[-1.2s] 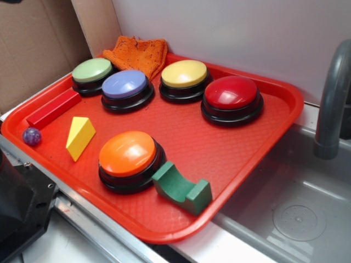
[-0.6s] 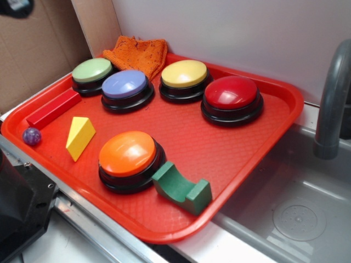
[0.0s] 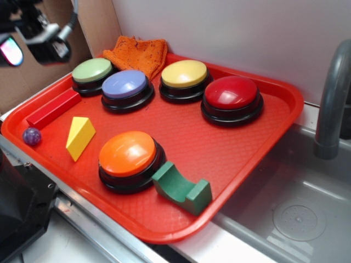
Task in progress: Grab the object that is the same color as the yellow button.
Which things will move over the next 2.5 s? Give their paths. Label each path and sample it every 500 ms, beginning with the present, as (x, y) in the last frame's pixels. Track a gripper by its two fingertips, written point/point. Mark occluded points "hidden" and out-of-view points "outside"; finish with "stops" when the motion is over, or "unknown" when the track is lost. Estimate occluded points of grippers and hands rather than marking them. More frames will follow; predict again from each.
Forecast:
yellow triangular block: (80, 136) (80, 136) (80, 136) (79, 126) (79, 108) (78, 94)
robot's right gripper: (25, 67)/(63, 64) (48, 106)/(88, 99) (62, 126)/(102, 119) (76, 139)/(112, 133) (84, 135)/(107, 132) (89, 81)/(113, 78)

